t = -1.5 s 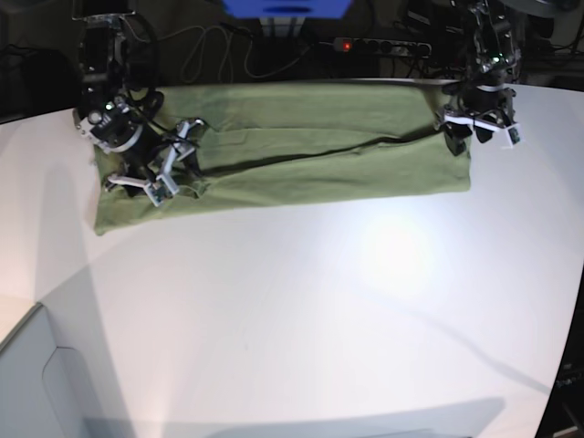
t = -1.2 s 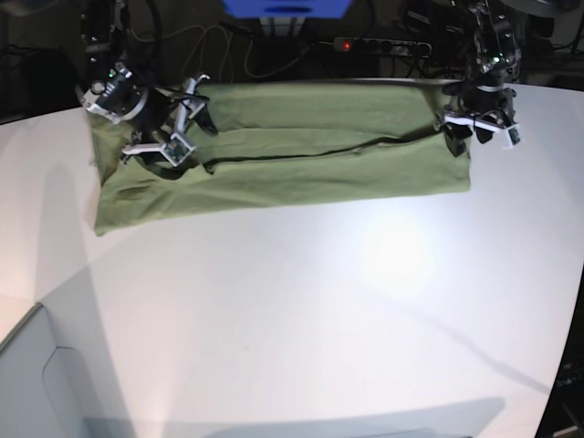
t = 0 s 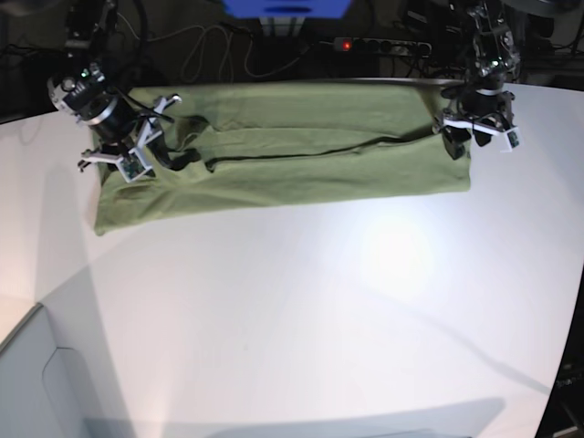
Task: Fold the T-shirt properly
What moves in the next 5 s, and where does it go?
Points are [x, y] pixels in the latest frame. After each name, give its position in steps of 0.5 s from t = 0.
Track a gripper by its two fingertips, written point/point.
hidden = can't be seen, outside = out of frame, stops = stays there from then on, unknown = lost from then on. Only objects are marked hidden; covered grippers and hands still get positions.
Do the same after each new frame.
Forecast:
green T-shirt: [280, 151] [283, 153] [286, 156] [278, 158] [255, 160] [232, 162] [228, 162] [227, 162] [227, 162] [227, 162] [222, 161]
robot's left gripper: [494, 142]/[470, 153] [483, 144]/[481, 146] [486, 154]/[484, 155] [459, 182]/[456, 183] [337, 198]/[334, 198] [275, 193]/[272, 192] [256, 194]/[253, 193] [269, 205]/[240, 198] [282, 170]/[256, 163] [265, 207]/[239, 201] [252, 220]/[226, 215]
robot's right gripper: [160, 173]/[147, 180] [153, 176]/[141, 183] [159, 163]/[147, 169] [162, 173]/[151, 178] [162, 172]/[151, 177] [162, 172]/[151, 177] [162, 172]/[151, 177] [162, 172]/[151, 177] [162, 173]/[151, 178] [162, 172]/[151, 177] [133, 175]/[116, 181]

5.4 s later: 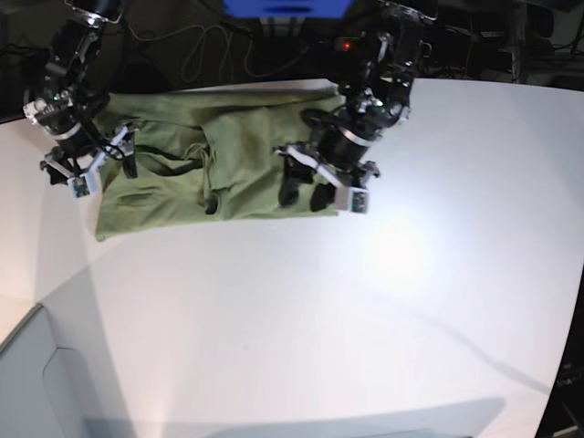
green T-shirt: [217, 161] [217, 161] [220, 160] [222, 160] [222, 164] [231, 165] [241, 165] [255, 164] [266, 161] stops
robot's left gripper: [328, 214]/[301, 211] [387, 194]/[364, 198] [383, 184]/[360, 188] [385, 181]/[362, 184] [382, 182]/[359, 186] [362, 189]/[340, 191] [358, 189]/[336, 191] [358, 189]/[336, 191] [358, 189]/[336, 191] [359, 189]/[337, 191] [392, 177]/[368, 179]
robot's right gripper: [125, 183]/[87, 192] [130, 177]/[93, 185] [134, 171]/[97, 180] [138, 179]/[135, 181] [129, 207]/[126, 207] [172, 211]/[170, 212] [251, 202]/[249, 204] [260, 197]/[258, 200] [287, 186]/[286, 188] [297, 173]/[276, 202] [240, 209]/[206, 240]

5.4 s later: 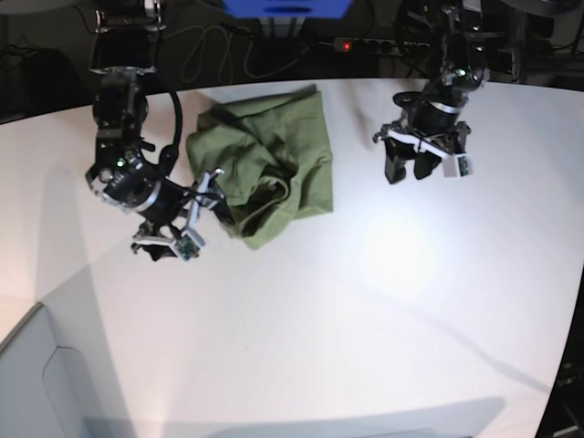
robot's left gripper: [434, 176]/[411, 180] [444, 168]/[421, 173] stops
robot's right gripper: [224, 233]/[192, 257] [299, 216]/[293, 224] [217, 231]/[209, 239] [199, 194]/[191, 200] [284, 127]/[278, 136] [274, 138]/[268, 147] [266, 184]/[232, 222] [270, 185]/[241, 216] [272, 184]/[270, 186] [322, 106]/[321, 108] [331, 93]/[325, 111]

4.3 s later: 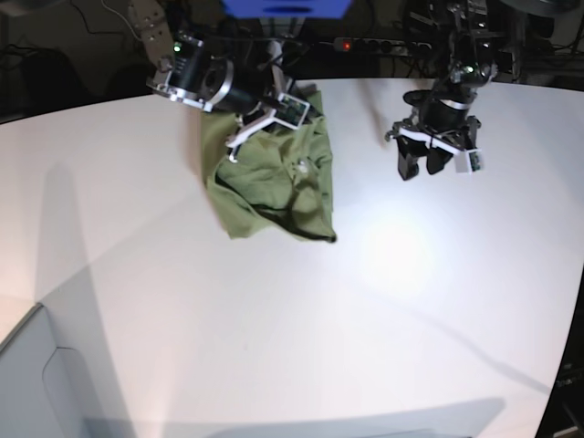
robot's left gripper: [445, 172]/[422, 177] [445, 170]/[422, 175] [446, 170]/[423, 176] [439, 200]/[415, 206] [383, 197]/[356, 204] [346, 163]/[320, 169] [344, 163]/[317, 167] [393, 164]/[368, 173] [352, 175]/[326, 181] [348, 161]/[324, 168] [337, 169]/[334, 169]
robot's right gripper: [307, 127]/[306, 129] [324, 102]/[324, 104] [320, 89]/[306, 126] [262, 148]/[237, 179] [226, 161]/[198, 189] [206, 168]/[178, 194] [207, 167]/[179, 192] [207, 167]/[178, 192] [206, 166]/[178, 191] [207, 161]/[178, 186] [198, 165]/[168, 190]

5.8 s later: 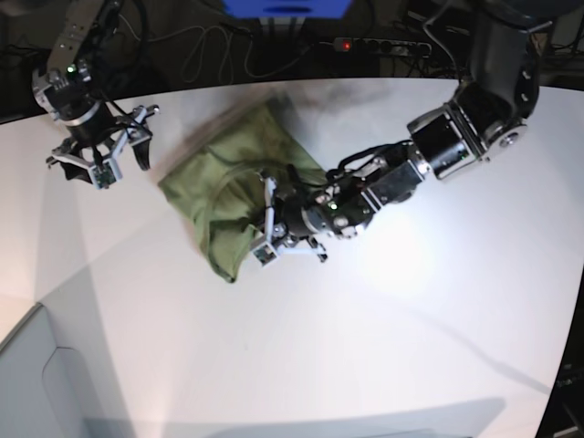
green T-shirt: [241, 186] [237, 172] [247, 184] [255, 175] [259, 169] [259, 167] [258, 163] [257, 158] stops
robot's left gripper: [273, 239]/[271, 236] [289, 260]/[261, 234] [366, 277]/[331, 271] [438, 210]/[405, 215] [448, 176]/[417, 182] [456, 163]/[424, 168] [453, 138]/[421, 143] [451, 127]/[418, 131] [447, 110]/[414, 113] [445, 94]/[416, 96] [434, 50]/[426, 50]
robot's right gripper: [137, 174]/[103, 187] [147, 202]/[115, 214] [146, 199]/[144, 200] [173, 185]/[172, 185] [179, 134]/[178, 135] [210, 158]/[209, 159] [221, 128]/[219, 128] [270, 126]/[268, 127] [289, 114]/[288, 115] [285, 111]/[284, 112] [265, 91]/[264, 92]

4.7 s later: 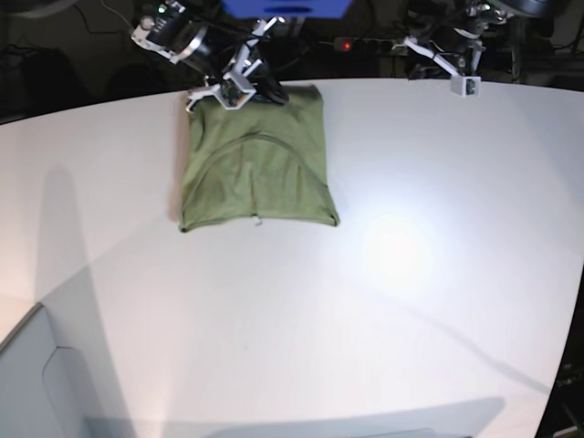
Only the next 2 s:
robot's left gripper: [433, 77]/[425, 77] [433, 37]/[433, 37] [433, 30]/[433, 30] [434, 27]/[434, 27] [409, 27]/[409, 27]
robot's right gripper: [279, 101]/[278, 102] [263, 87]/[262, 88] [246, 27]/[245, 27] [219, 17]/[218, 17] [173, 40]/[172, 40]

